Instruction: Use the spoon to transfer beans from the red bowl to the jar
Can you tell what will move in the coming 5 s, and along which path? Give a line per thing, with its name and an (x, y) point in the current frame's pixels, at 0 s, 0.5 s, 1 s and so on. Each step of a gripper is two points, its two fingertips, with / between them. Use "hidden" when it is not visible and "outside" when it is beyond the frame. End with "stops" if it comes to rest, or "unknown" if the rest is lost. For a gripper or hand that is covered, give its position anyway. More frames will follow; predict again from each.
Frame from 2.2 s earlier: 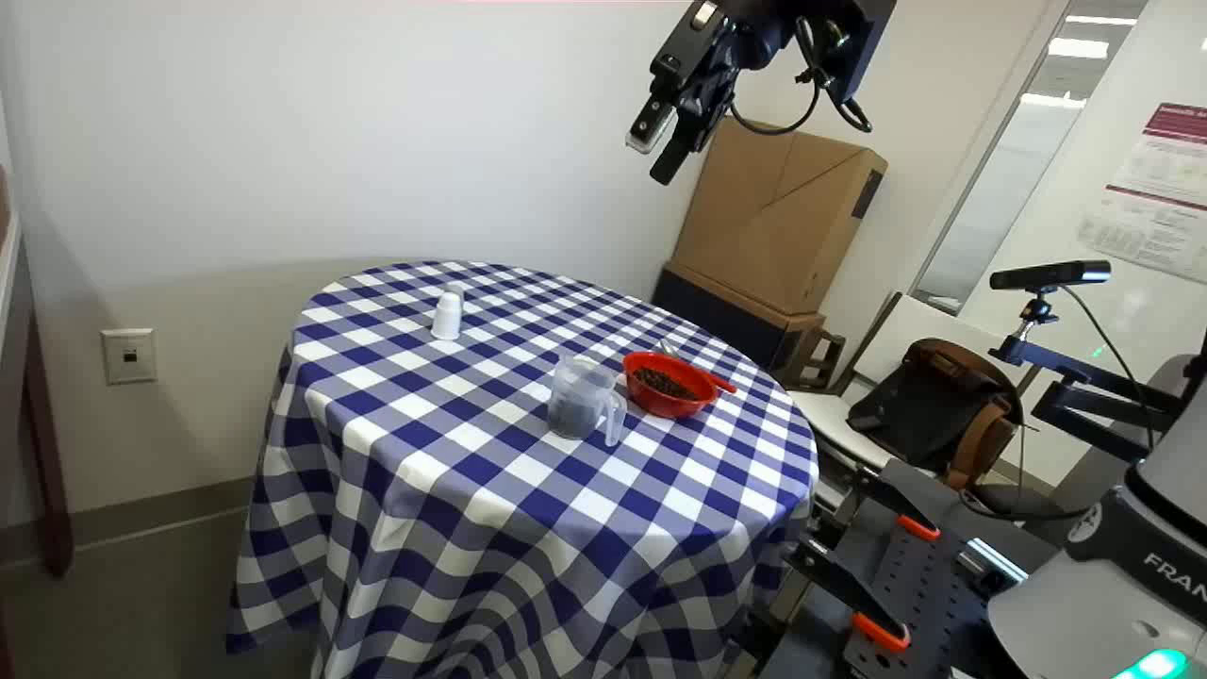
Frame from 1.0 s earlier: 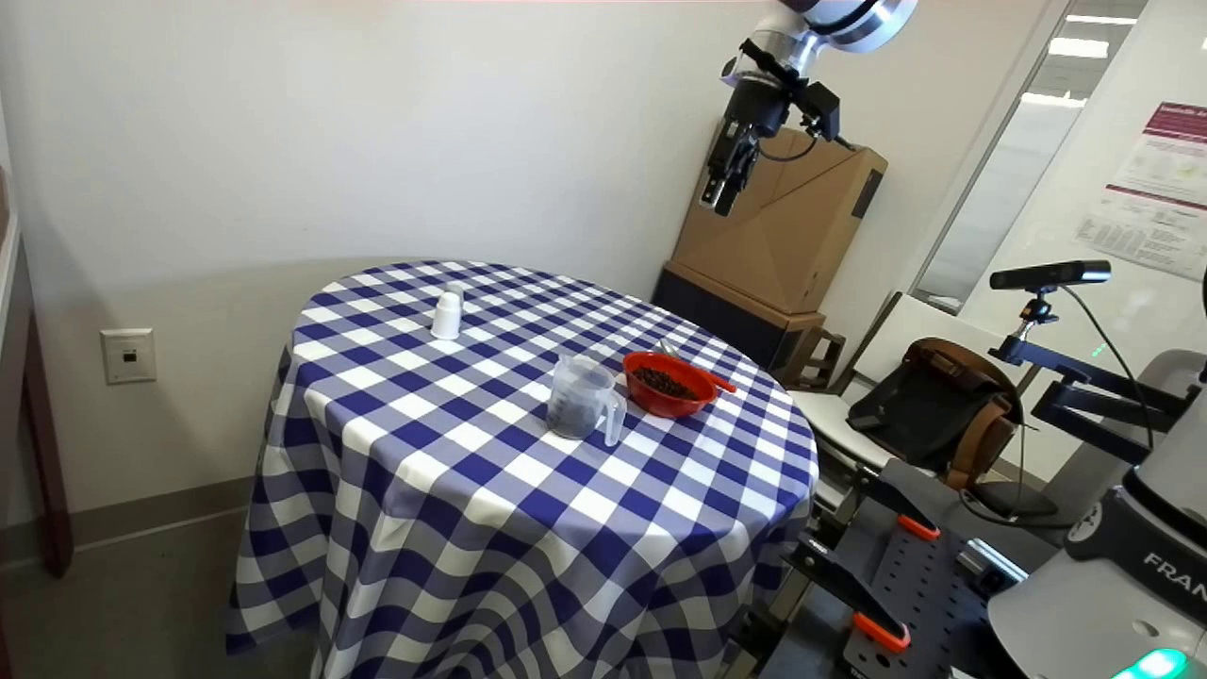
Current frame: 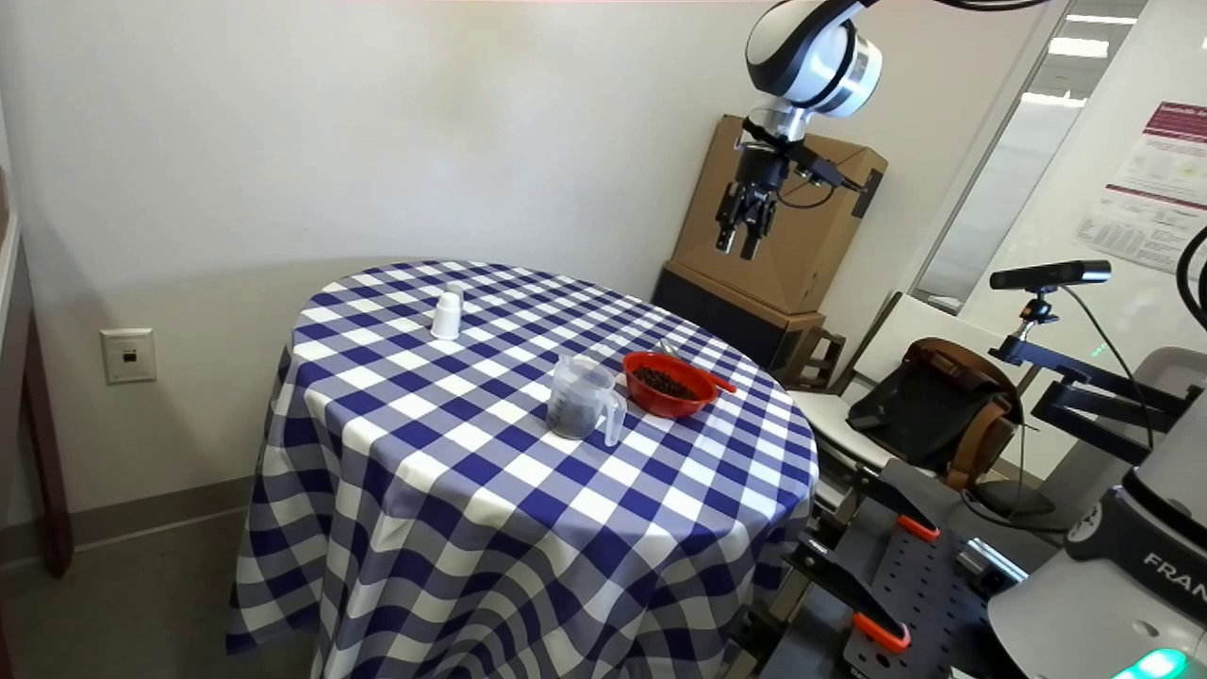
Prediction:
metal spoon with red handle: (696, 366) (696, 366) (696, 366) (696, 366) (696, 366) (696, 366) (696, 366) (696, 366) (697, 366) (698, 358) (697, 335)
gripper: (746, 258)/(723, 254) (804, 279)/(783, 279) (791, 304)/(774, 308) (756, 328)/(738, 332) (752, 347)/(734, 352) (754, 364)/(735, 371) (753, 379)/(732, 386) (743, 378)/(720, 383) (726, 379)/(715, 382) (720, 378)/(716, 379) (708, 372)/(705, 373)

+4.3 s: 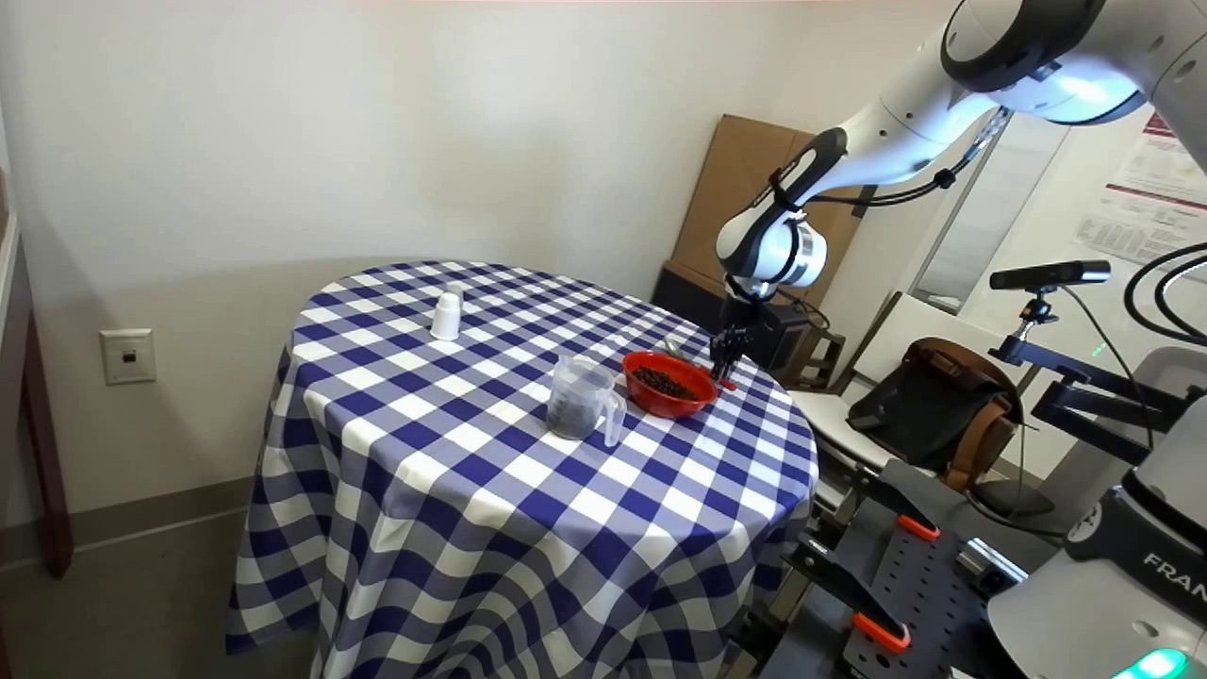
metal spoon with red handle: (698, 366) (697, 343) (696, 320) (694, 313) (691, 317) (687, 320) (686, 318) (691, 320) (703, 334) (688, 350) (675, 347)
gripper: (721, 378)/(716, 379) (712, 377)/(708, 378) (715, 343)/(714, 344) (719, 292)/(720, 293) (715, 289)/(719, 292) (717, 304)/(722, 310) (721, 296)/(725, 304) (724, 291)/(730, 299) (736, 306)/(741, 314) (721, 320)/(727, 328) (705, 316)/(711, 324)

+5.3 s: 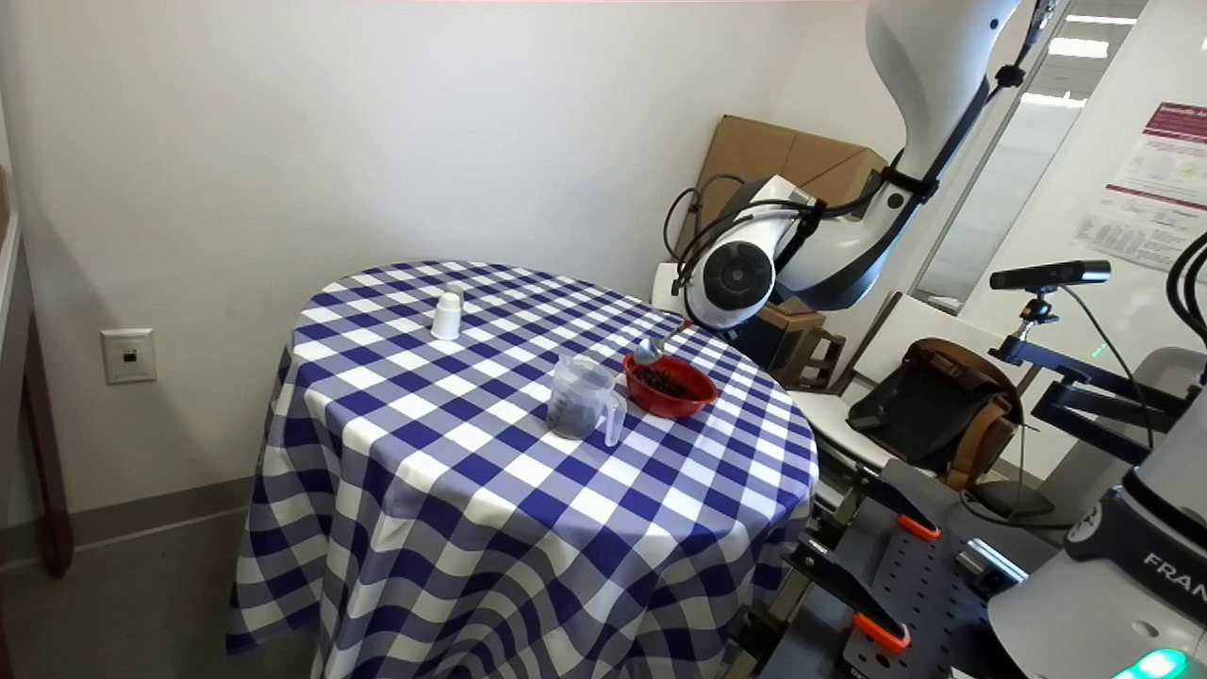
metal spoon with red handle: (670, 338) (670, 338) (662, 349) (666, 365) (686, 376) (708, 387) (712, 390) (707, 389) (700, 372) (702, 338) (703, 319)
gripper: (700, 306)/(706, 314) (704, 303)/(710, 311) (697, 317)/(703, 326) (695, 330)/(701, 339) (712, 357)/(717, 366) (731, 374)/(735, 384) (741, 381)/(743, 390) (739, 383)/(740, 392) (735, 370)/(734, 378) (732, 326)/(733, 334) (736, 301)/(739, 310)

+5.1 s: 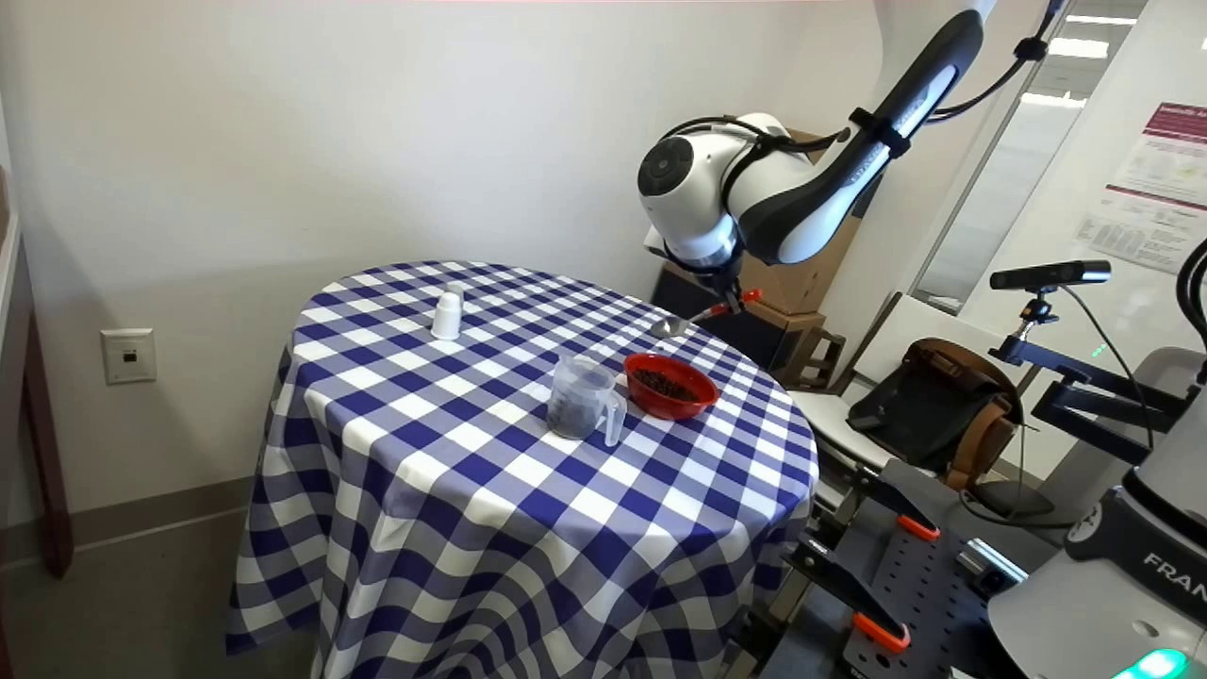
metal spoon with red handle: (703, 315) (701, 311) (694, 316) (690, 323) (683, 333) (678, 349) (688, 361) (705, 370) (722, 379) (729, 385) (731, 395)
gripper: (734, 297)/(737, 306) (726, 289)/(731, 297) (720, 284)/(727, 292) (721, 286)/(728, 293) (718, 289)/(725, 297) (716, 308)/(722, 316) (712, 327)/(718, 336) (729, 338)/(735, 347) (752, 361)/(757, 370) (758, 370)/(762, 380) (758, 382)/(761, 391)

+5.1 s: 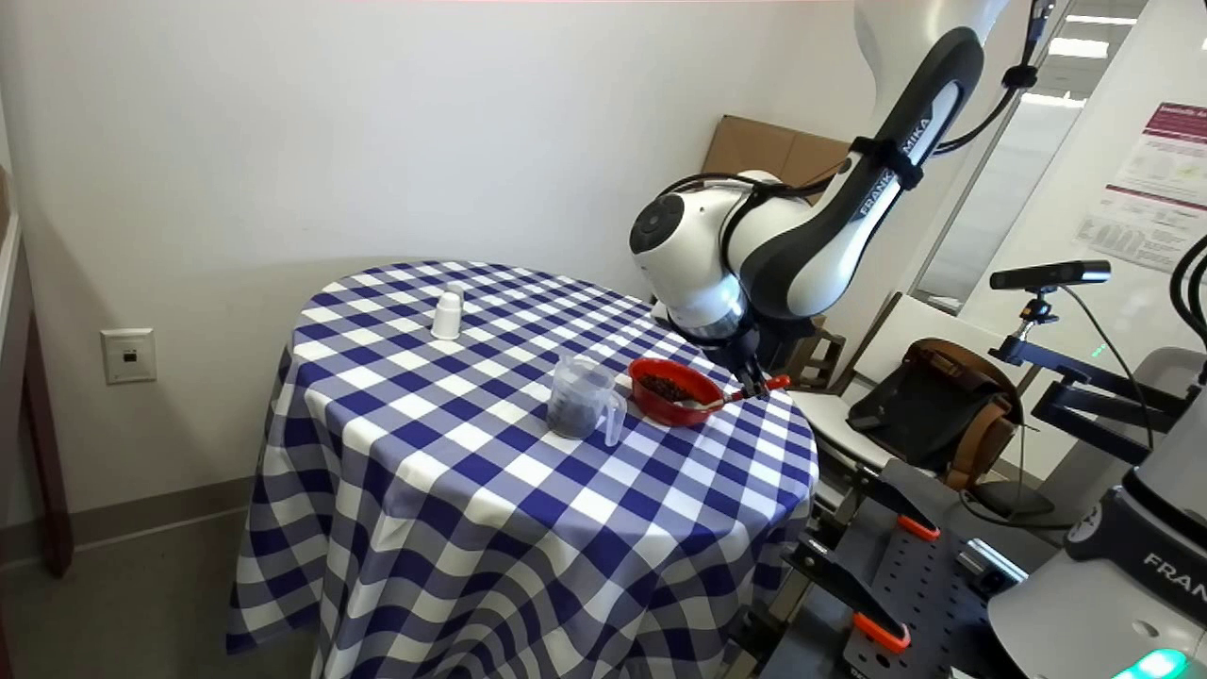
metal spoon with red handle: (732, 396) (721, 410) (712, 419) (696, 418) (683, 412) (671, 405) (671, 404) (665, 389) (660, 376) (653, 365) (647, 363)
red bowl: (675, 392) (677, 398) (675, 406) (668, 407) (658, 405) stops
spoonful of dark beans: (668, 392) (671, 398) (670, 405) (660, 405) (651, 402) (643, 398) (641, 395) (626, 383) (614, 366) (604, 354) (596, 353)
gripper: (758, 384)/(760, 393) (753, 400)/(753, 408) (743, 418)/(741, 424) (730, 421)/(726, 425) (712, 414)/(707, 416) (702, 410)/(697, 412) (702, 410)/(697, 411) (700, 394)/(695, 396) (698, 383)/(694, 384) (693, 369)/(688, 371) (686, 364)/(682, 365)

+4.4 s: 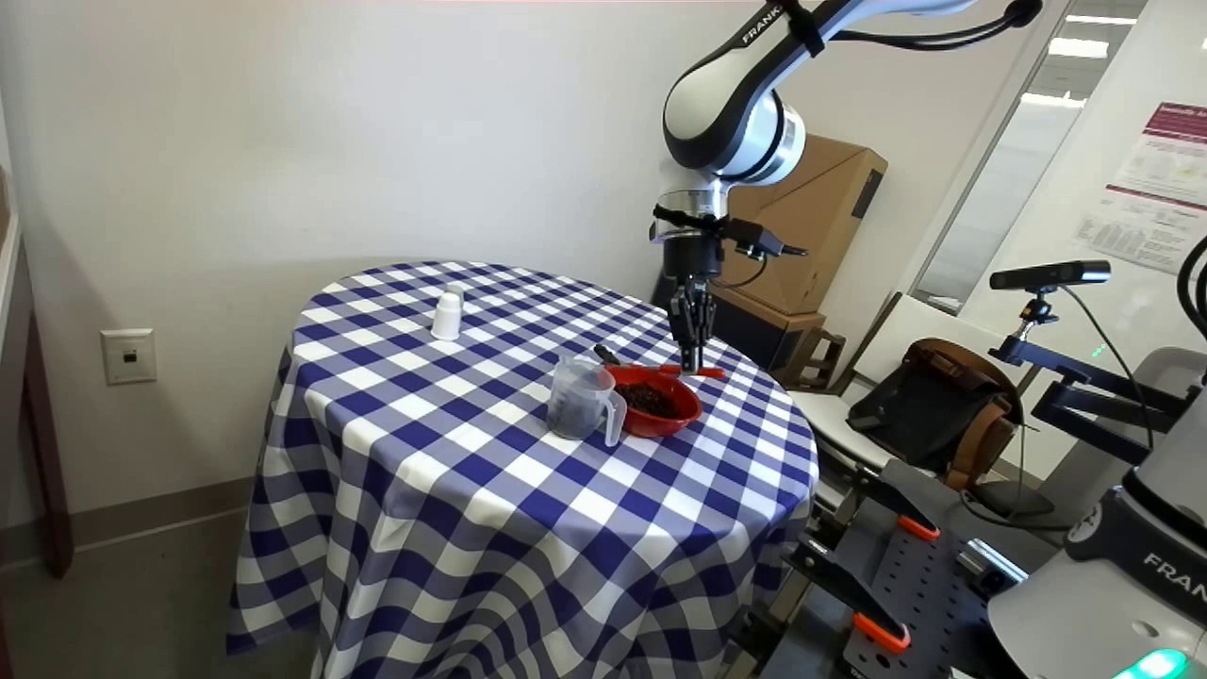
metal spoon with red handle: (654, 366) (648, 364) (643, 361) (637, 360) (635, 360) (632, 360) (631, 359) (633, 356) (627, 350) (622, 334) (642, 333)
spoonful of dark beans: (605, 355) (598, 353) (590, 352) (585, 353) (583, 355) (581, 358) (577, 364) (575, 378) (573, 413) stops
gripper: (694, 373)/(690, 374) (687, 363)/(683, 365) (681, 366)/(678, 368) (679, 364)/(677, 369) (678, 362)/(676, 368) (671, 356)/(671, 365) (670, 353)/(670, 362) (672, 348)/(673, 359) (666, 340)/(668, 351) (661, 324)/(663, 336) (677, 336)/(678, 348)

